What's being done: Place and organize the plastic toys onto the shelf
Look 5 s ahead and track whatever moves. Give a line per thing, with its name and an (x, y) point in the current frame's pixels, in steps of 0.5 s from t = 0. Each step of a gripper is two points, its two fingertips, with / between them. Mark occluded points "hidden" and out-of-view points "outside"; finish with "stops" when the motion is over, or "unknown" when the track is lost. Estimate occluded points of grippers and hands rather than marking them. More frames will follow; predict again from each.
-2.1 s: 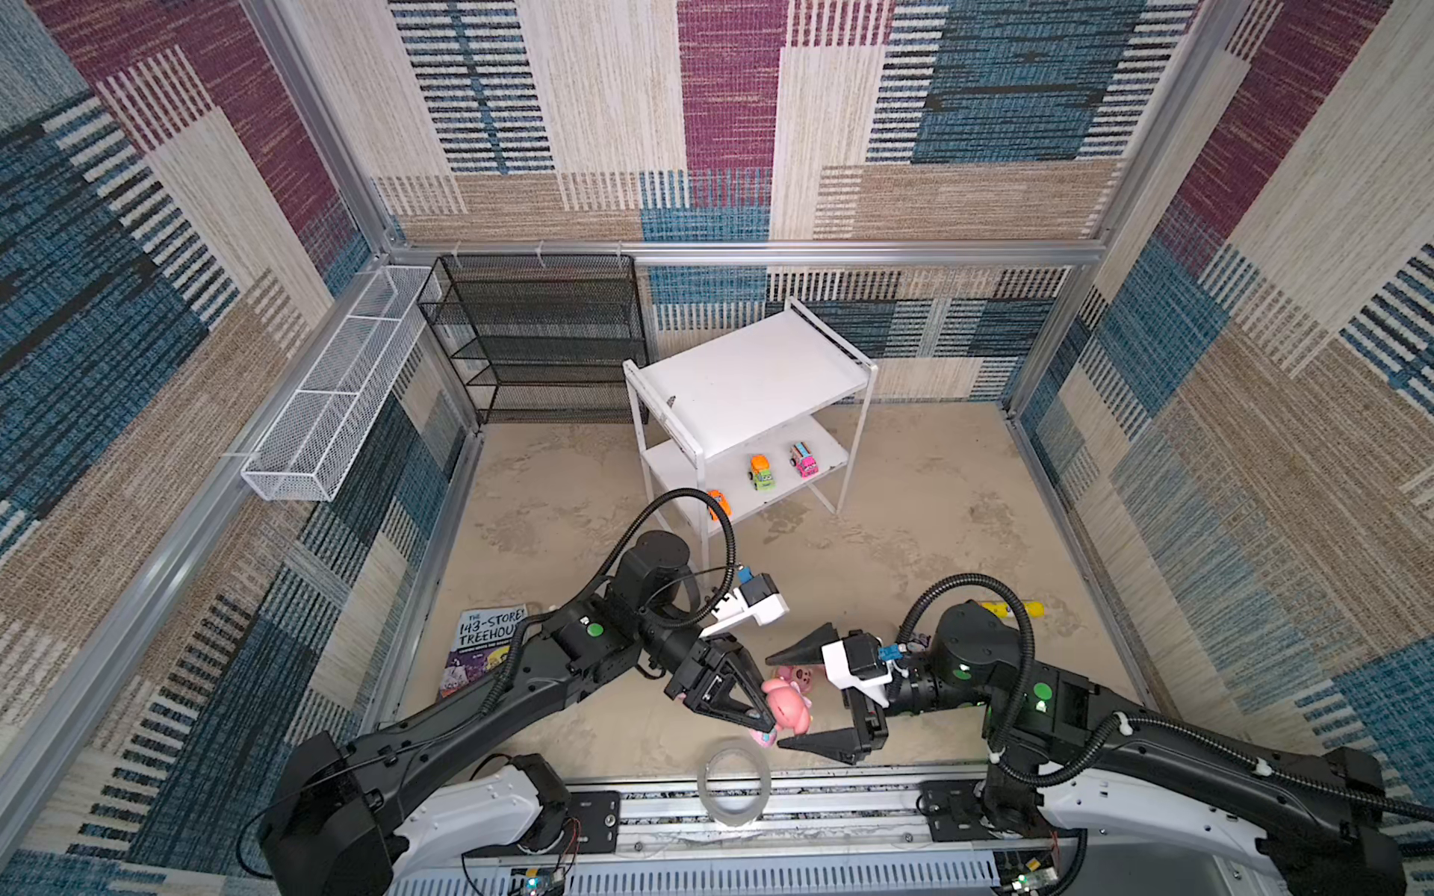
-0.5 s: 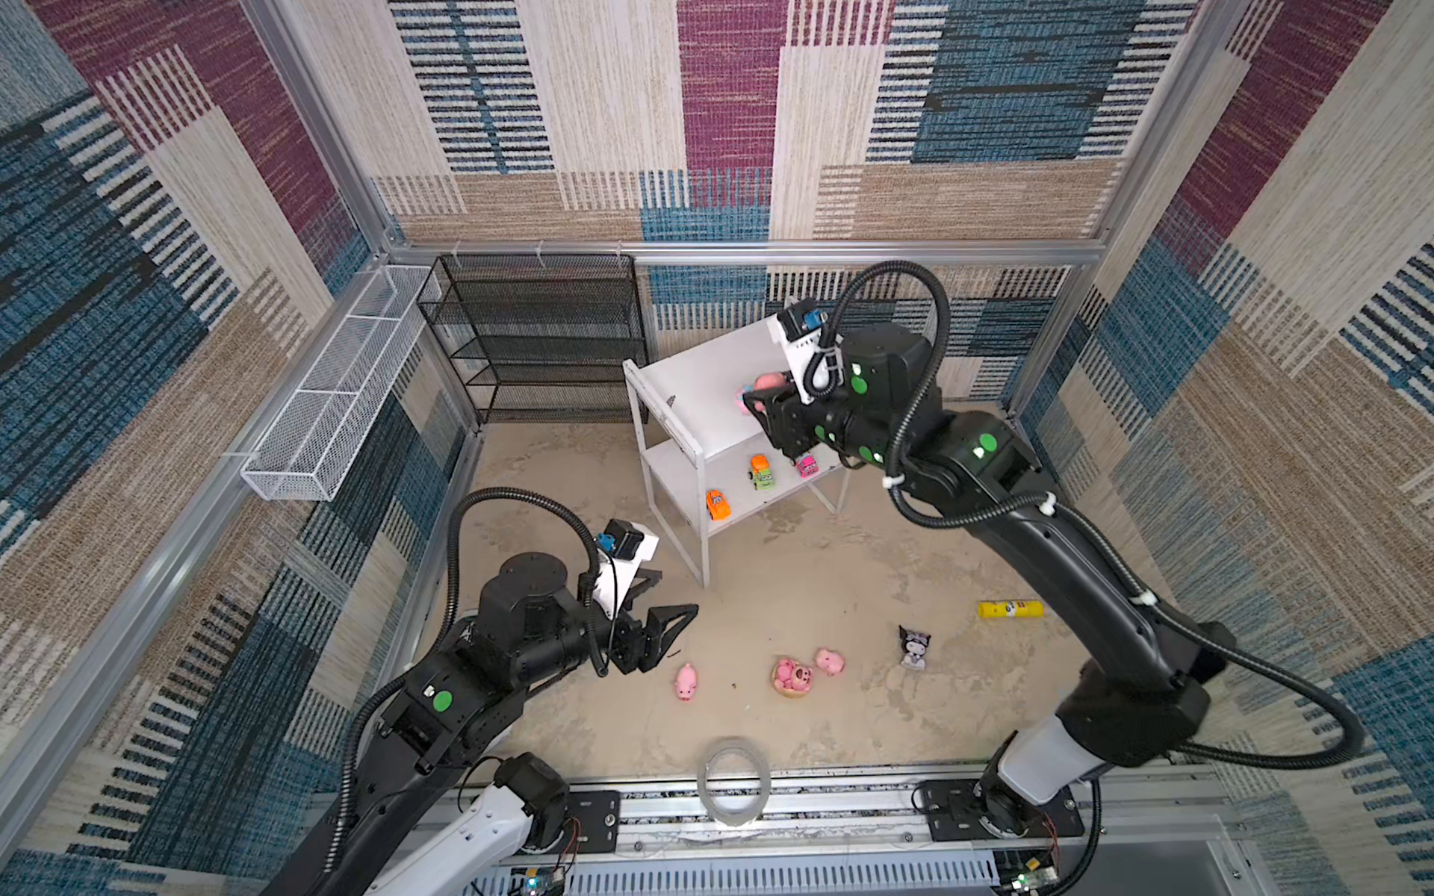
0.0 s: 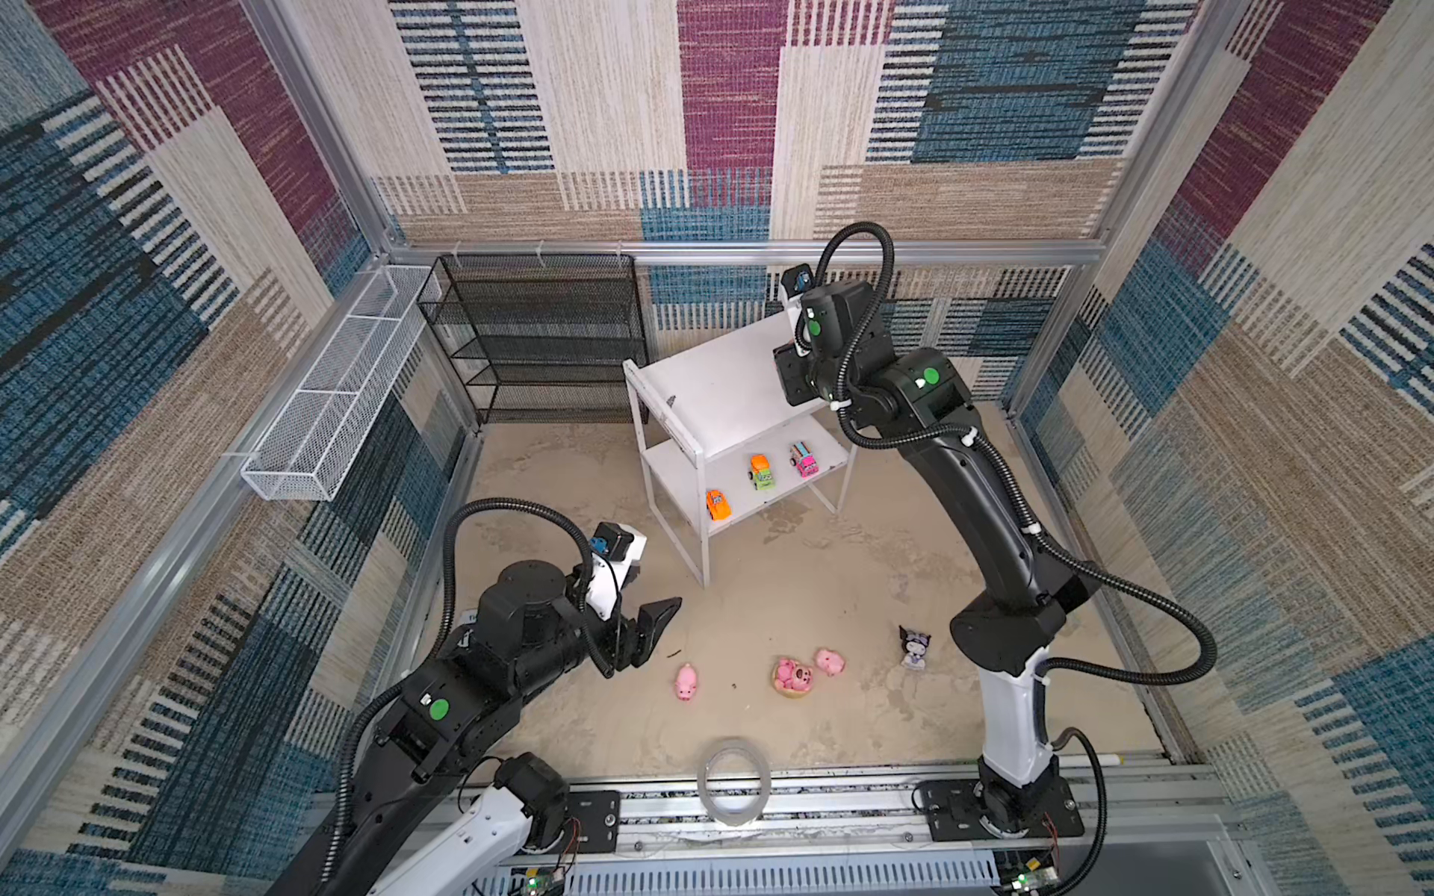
robot's right gripper: (785, 356)/(818, 344) (809, 360)/(841, 350) (816, 362)/(848, 353) (819, 364)/(854, 354) (815, 365)/(856, 353) (811, 359)/(856, 346) (806, 341)/(862, 326) (854, 409)/(926, 397) (881, 589)/(943, 602) (890, 644)/(934, 663) (895, 651)/(923, 662)

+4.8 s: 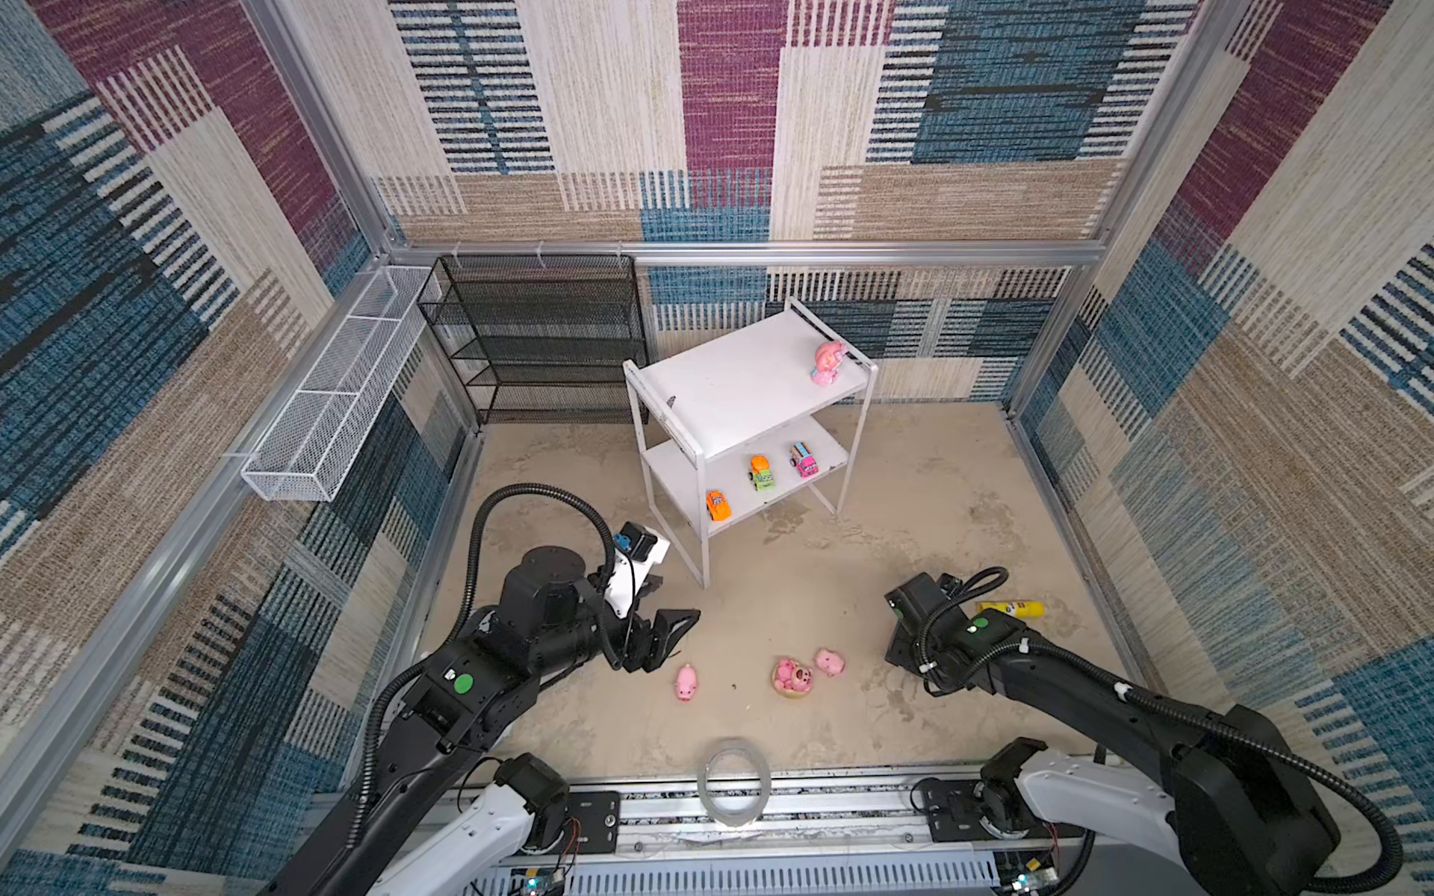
black and purple figurine: hidden hidden (831, 598) (820, 604) (820, 602) (823, 577) (834, 493) hidden hidden hidden (793, 383)
robot's left gripper: (661, 582)/(698, 615) (669, 579)/(705, 611) (701, 583)/(738, 613) (758, 597)/(788, 617) (798, 596)/(813, 608) (805, 587)/(807, 588) (824, 464)/(825, 465) (796, 382)/(797, 384) (786, 376)/(788, 377) (791, 376)/(795, 379) (783, 367)/(801, 383)
robot's right gripper: (896, 647)/(927, 661) (886, 641)/(907, 647) (828, 610)/(845, 602) (800, 622)/(815, 604) (804, 619)/(819, 601) (800, 620)/(827, 591) (825, 617)/(873, 580) (838, 611)/(892, 587) stops

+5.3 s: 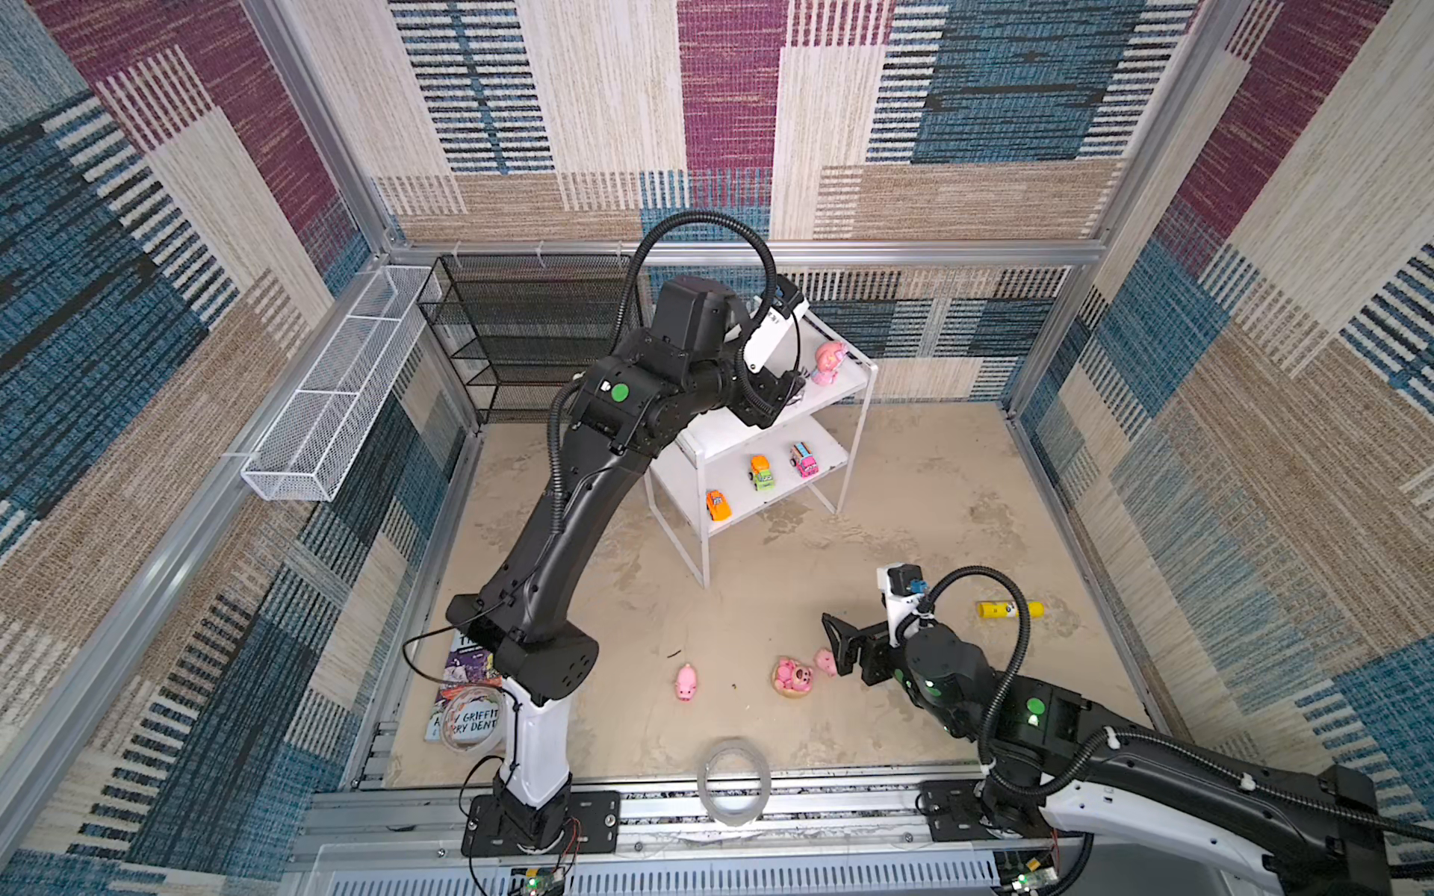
round pink bear toy: (791, 676) (791, 676) (791, 676) (787, 669) (766, 612) (765, 469) (743, 410) (735, 396) (735, 394) (739, 393) hidden
robot's left gripper: (761, 349)/(801, 386) (695, 440)/(749, 489) (653, 497)/(709, 547) (646, 510)/(702, 560) (641, 515)/(697, 566) (633, 513)/(690, 563) stops
robot's right gripper: (824, 618)/(880, 600) (803, 660)/(848, 647) (771, 696)/(808, 665) (774, 689)/(798, 669) (757, 641)/(781, 618) (755, 474)/(787, 454) (731, 423)/(763, 405) (723, 411)/(755, 394) (723, 406)/(756, 390) (718, 400)/(758, 381) (682, 409)/(735, 375)

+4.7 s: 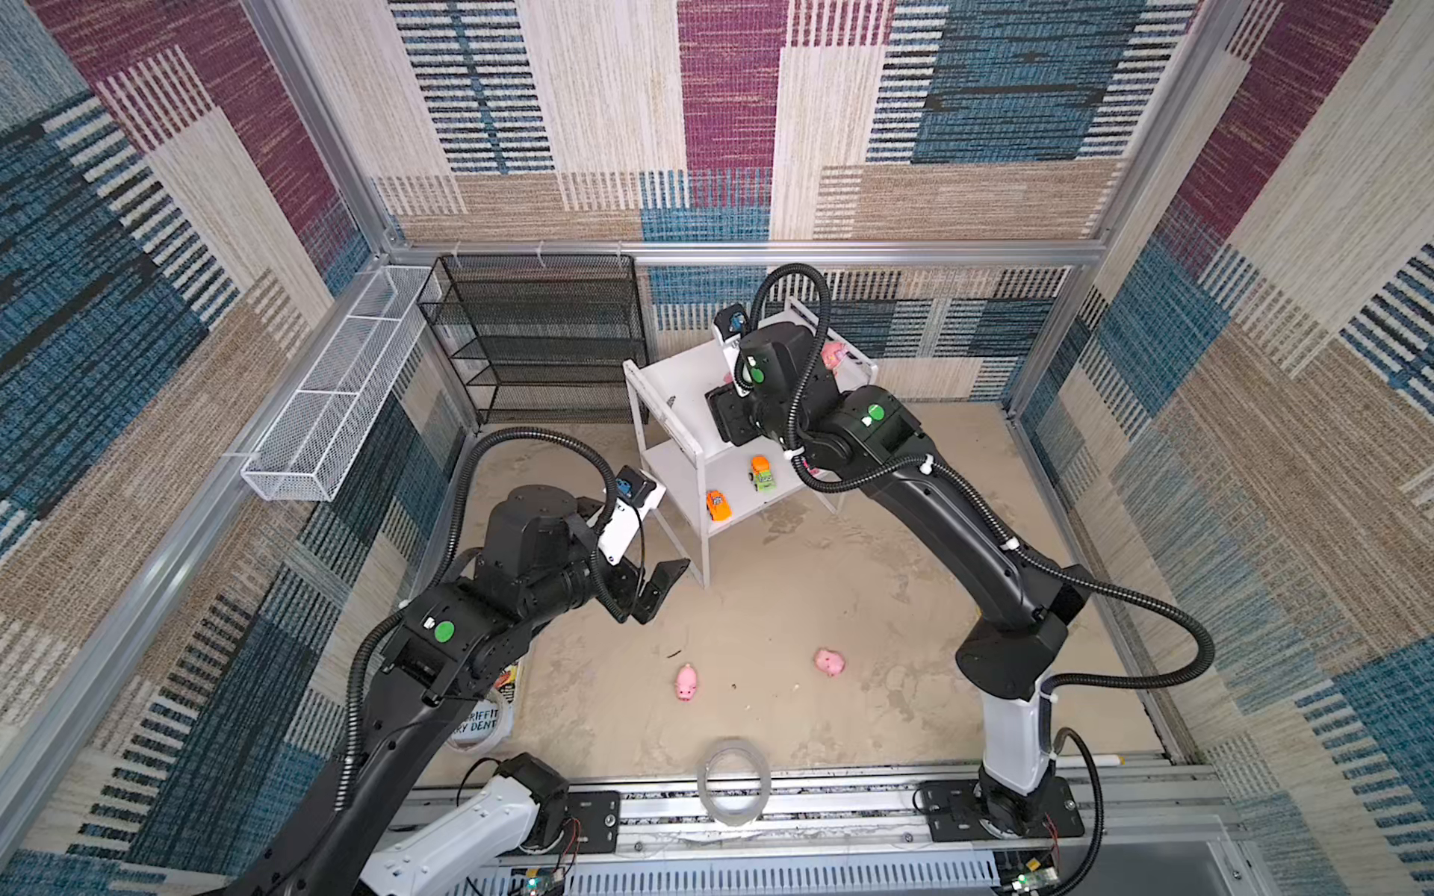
robot's left gripper: (631, 515)/(686, 563) (631, 514)/(686, 562) (641, 528)/(693, 576) (650, 531)/(700, 579) (650, 531)/(701, 579) (651, 535)/(701, 580) (649, 642)/(701, 652) (662, 686)/(701, 695) (673, 684)/(706, 690) (678, 676)/(701, 680) (678, 625)/(695, 628)
robot's right gripper: (712, 397)/(755, 376) (693, 453)/(748, 413) (798, 631)/(849, 611) (817, 682)/(859, 675) (806, 674)/(836, 664) (800, 671)/(823, 661) (788, 647)/(824, 631) (801, 634)/(838, 616) stops

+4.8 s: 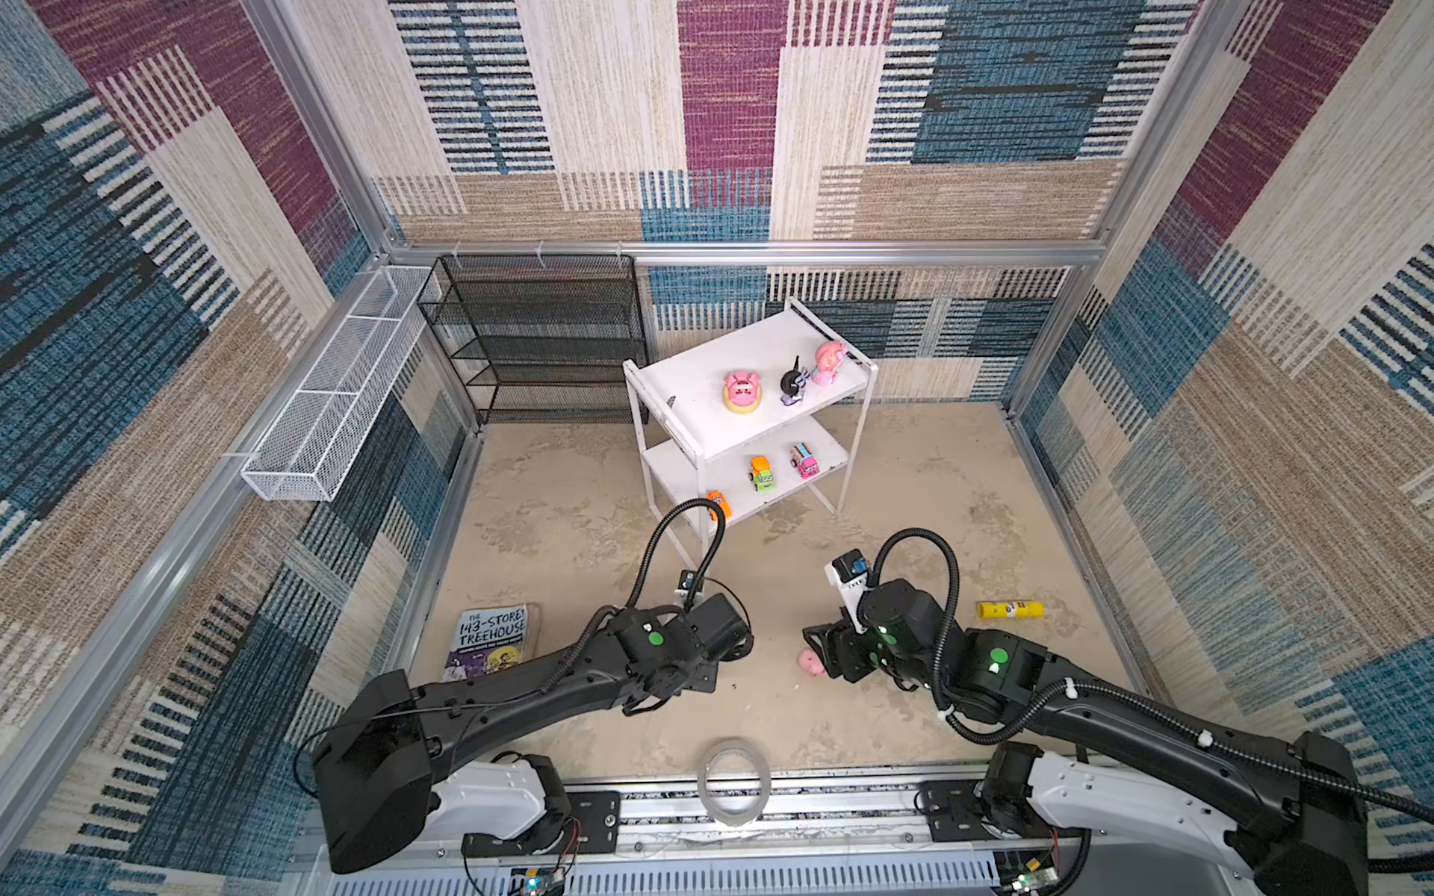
small pink pig toy: (813, 661) (813, 661) (813, 661) (813, 661) (813, 661) (813, 661) hidden hidden hidden hidden (793, 683)
robot's left gripper: (680, 655)/(697, 657) (656, 551)/(675, 553) (672, 441)/(696, 443) (695, 406)/(717, 405) (697, 410)/(724, 407) (691, 407)/(733, 400) (647, 417)/(720, 419) (631, 542)/(696, 559) (641, 547)/(704, 565) stops
robot's right gripper: (805, 633)/(841, 613) (807, 632)/(842, 611) (808, 633)/(842, 612) (808, 635)/(841, 612) (808, 636)/(841, 613) (806, 638)/(839, 615) (803, 661)/(837, 643) (803, 686)/(835, 672) (779, 669)/(807, 650) (783, 676)/(812, 660) (774, 697)/(799, 680)

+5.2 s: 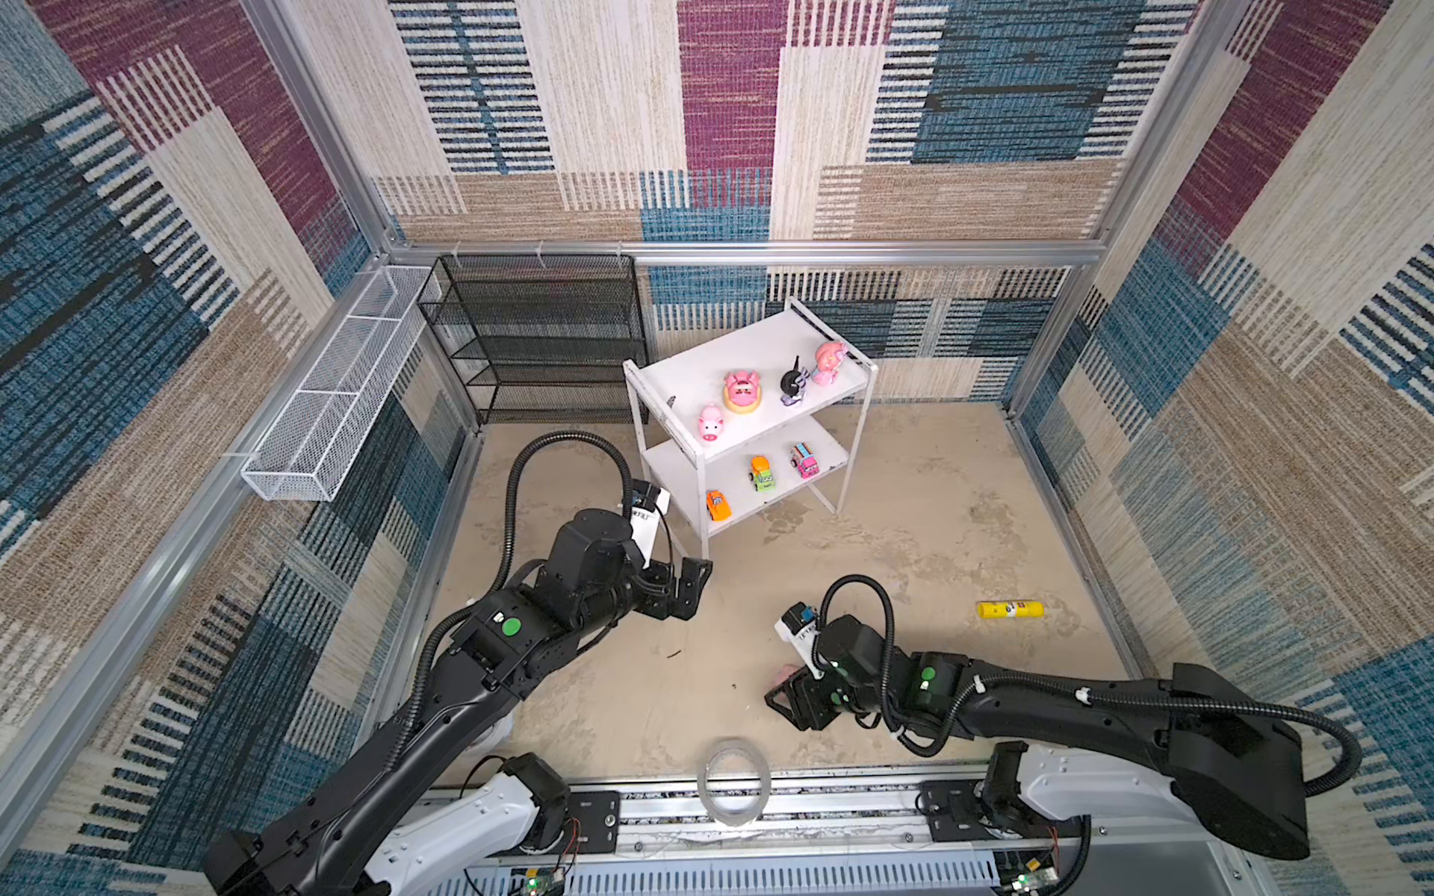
small pink pig toy: (793, 683) hidden hidden hidden hidden hidden hidden hidden (766, 685) stops
robot's right gripper: (767, 700)/(792, 682) (769, 689)/(796, 673) (775, 699)/(804, 685) (745, 686)/(772, 671) (737, 674)/(764, 659) (758, 693)/(786, 679) (733, 717)/(760, 699) (743, 701)/(768, 684) (775, 706)/(800, 689) (764, 716)/(785, 698) (752, 710)/(767, 698)

